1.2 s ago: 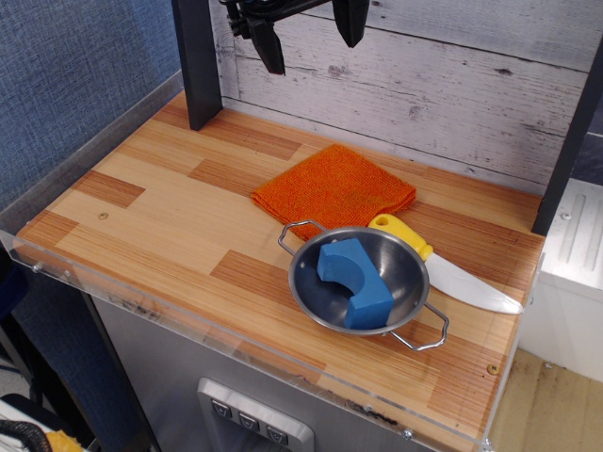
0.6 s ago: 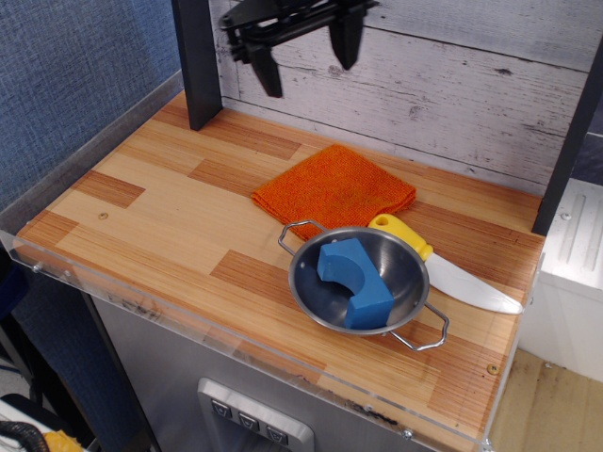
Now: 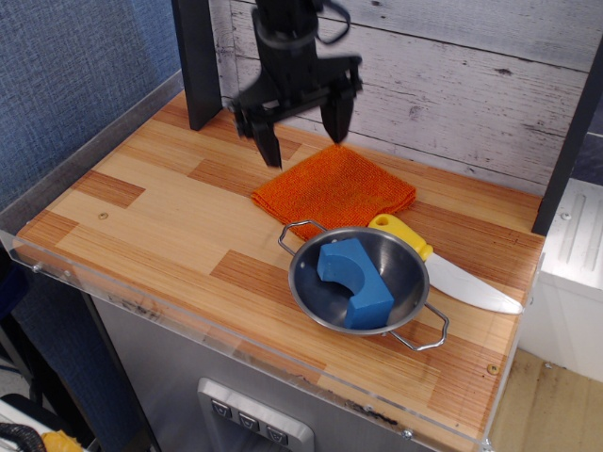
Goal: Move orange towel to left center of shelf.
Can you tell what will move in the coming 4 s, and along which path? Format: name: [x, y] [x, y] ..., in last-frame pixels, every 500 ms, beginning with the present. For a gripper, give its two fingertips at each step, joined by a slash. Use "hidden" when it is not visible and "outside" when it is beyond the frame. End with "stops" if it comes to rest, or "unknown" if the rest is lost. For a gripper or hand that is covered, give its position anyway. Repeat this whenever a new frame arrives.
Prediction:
orange towel: [334, 192] [334, 192] [323, 192] [292, 190] [240, 183] [188, 176] [165, 179] [155, 182] [151, 183]
black gripper: [275, 167]/[338, 142] [293, 205]/[354, 186] [283, 214]/[342, 195] [251, 210]/[307, 191] [200, 203]/[256, 184] [150, 197]/[204, 176] [126, 199]/[181, 176] [107, 156]/[166, 129] [96, 111]/[157, 80]

